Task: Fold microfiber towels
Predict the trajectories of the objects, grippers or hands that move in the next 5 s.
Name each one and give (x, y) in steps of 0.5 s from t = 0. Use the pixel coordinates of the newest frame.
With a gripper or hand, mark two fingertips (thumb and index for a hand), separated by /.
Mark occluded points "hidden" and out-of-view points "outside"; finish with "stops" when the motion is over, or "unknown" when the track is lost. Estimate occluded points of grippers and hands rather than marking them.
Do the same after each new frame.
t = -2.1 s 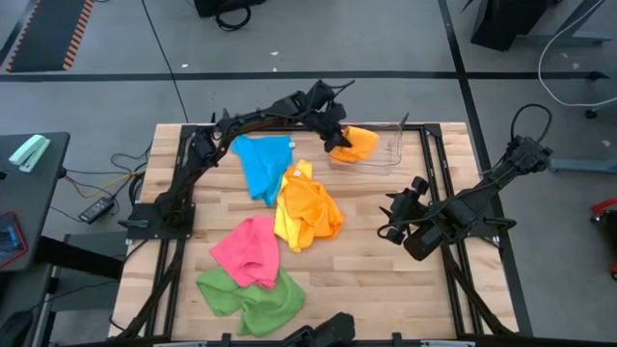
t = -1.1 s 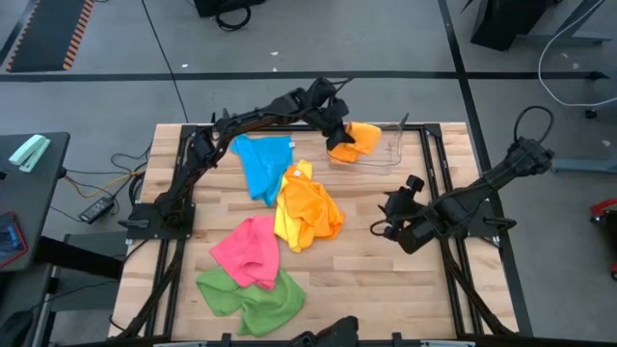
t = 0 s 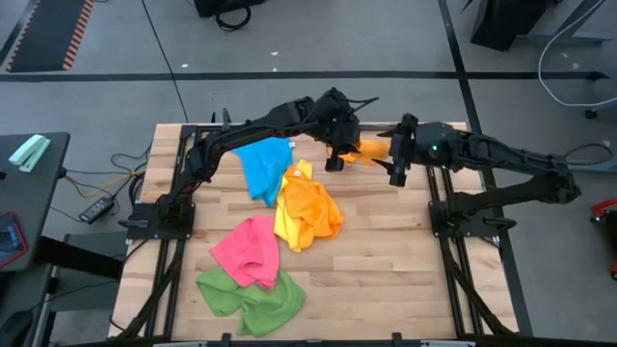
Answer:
folded orange towel: (371, 150) (370, 151) (369, 145) (378, 135) (382, 134) hidden hidden (375, 151) (377, 153) (374, 157) (375, 160)
robot's left gripper: (361, 149)/(361, 151) (364, 152)/(364, 155) (358, 144)/(357, 154) (352, 164)/(351, 169) (351, 194)/(350, 195) (340, 196)/(339, 198) (321, 190)/(321, 192) (315, 192)/(315, 193) (314, 192)/(313, 194) stops
robot's right gripper: (372, 160)/(377, 136) (365, 161)/(366, 142) (367, 154)/(367, 151) (380, 141)/(381, 138) (386, 141)/(388, 139) (381, 137)/(382, 134) (379, 141)/(380, 139) (379, 155)/(380, 152) (377, 165)/(377, 163) (374, 171)/(374, 169) (376, 172)/(377, 168)

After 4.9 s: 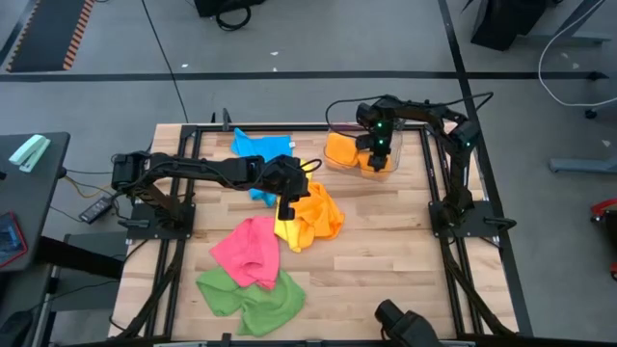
robot's right gripper: (376, 172)/(377, 169) (374, 171)/(379, 162) (375, 151)/(381, 140) (376, 145)/(383, 132) (375, 143)/(381, 130) (373, 160)/(378, 147) (377, 151)/(382, 137) (380, 154)/(385, 140) (376, 155)/(388, 146) (373, 158)/(383, 151) (375, 159)/(381, 149)

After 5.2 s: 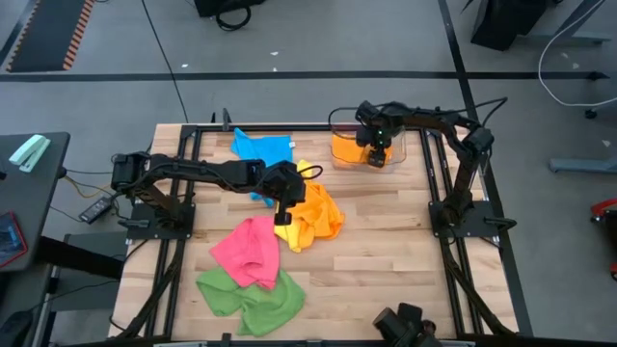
hand on the right: outside (416, 341)/(421, 318) (416, 343)/(425, 320) (417, 344)/(428, 322) (420, 344)/(432, 322) (422, 343)/(435, 320) outside outside outside outside outside
robot's right gripper: (375, 159)/(378, 148) (381, 156)/(379, 146) (383, 145)/(381, 134) (373, 149)/(372, 138) (379, 151)/(378, 141) (377, 142)/(379, 131) (354, 155)/(354, 148) (351, 151)/(352, 148) (351, 141)/(352, 139) stops

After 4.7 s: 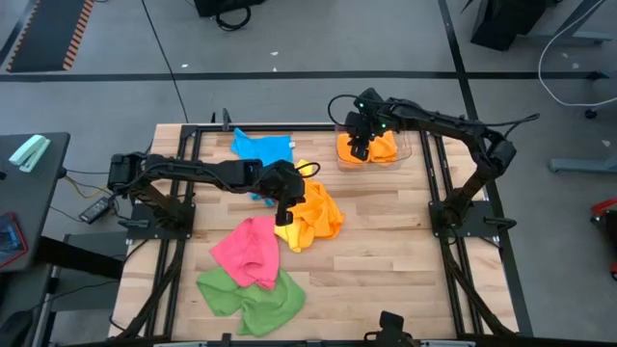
robot's left gripper: (305, 200)/(305, 202) (306, 200)/(306, 201) (307, 200)/(307, 201) (308, 203)/(309, 205) (313, 213)/(314, 213) (318, 214)/(318, 216) (332, 226)/(332, 227) (313, 274)/(313, 275) (304, 284)/(304, 285) (293, 258)/(294, 262) (306, 244)/(307, 251)
robot's right gripper: (348, 145)/(350, 138) (343, 153)/(344, 145) (335, 185)/(335, 175) (332, 203)/(331, 194) (320, 206)/(319, 196) (326, 211)/(325, 202) (350, 239)/(348, 229) (350, 243)/(350, 232) (357, 262)/(355, 250) (351, 260)/(349, 248) (342, 234)/(342, 223)

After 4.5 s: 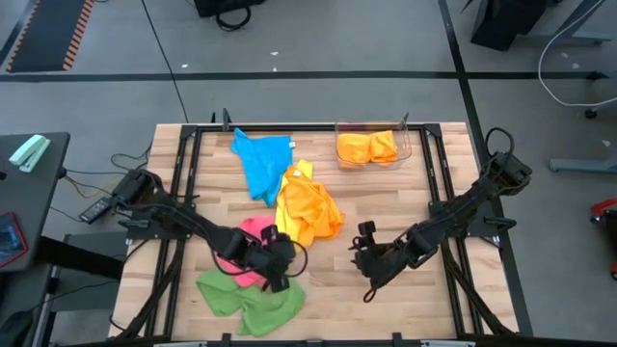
orange towel with white tag: (312, 206) (312, 207) (312, 207) (312, 207) (312, 210) (313, 213) (319, 216) (324, 219) (334, 227) (350, 249) (351, 241)
robot's left gripper: (293, 258)/(294, 262) (306, 244)/(307, 251) (303, 237)/(305, 249) (303, 242)/(303, 243) (300, 256)/(301, 258) (300, 258)/(300, 261) (301, 259)/(301, 260) (301, 263)/(301, 264) (307, 267)/(307, 268) (309, 256)/(309, 258) (305, 233)/(305, 235)
robot's right gripper: (351, 260)/(349, 248) (342, 234)/(342, 223) (347, 238)/(346, 227) (340, 239)/(340, 228) (341, 229)/(342, 218) (338, 233)/(338, 222) (342, 230)/(342, 229) (357, 225)/(357, 225) (363, 219)/(363, 219) (378, 234)/(378, 234) (389, 212)/(389, 212)

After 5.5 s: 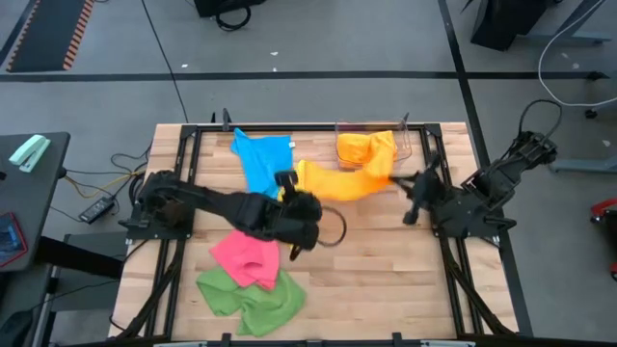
orange towel with white tag: (349, 175) (345, 221) (346, 247) (348, 253) (348, 253) (348, 253) (348, 253) (348, 253) (349, 253) (353, 251) (360, 250)
robot's left gripper: (312, 196)/(312, 198) (314, 269)/(314, 271) (327, 299)/(326, 302) (330, 304)/(328, 316) (330, 299)/(329, 309) stops
robot's right gripper: (389, 179)/(389, 179) (388, 250)/(388, 249) (396, 285)/(395, 282) (397, 287)/(396, 279) (377, 290)/(375, 281) (369, 285)/(367, 275) (369, 285)/(367, 277) (370, 278)/(369, 276) (381, 274)/(381, 274) (414, 265)/(414, 265) (434, 276)/(435, 274)

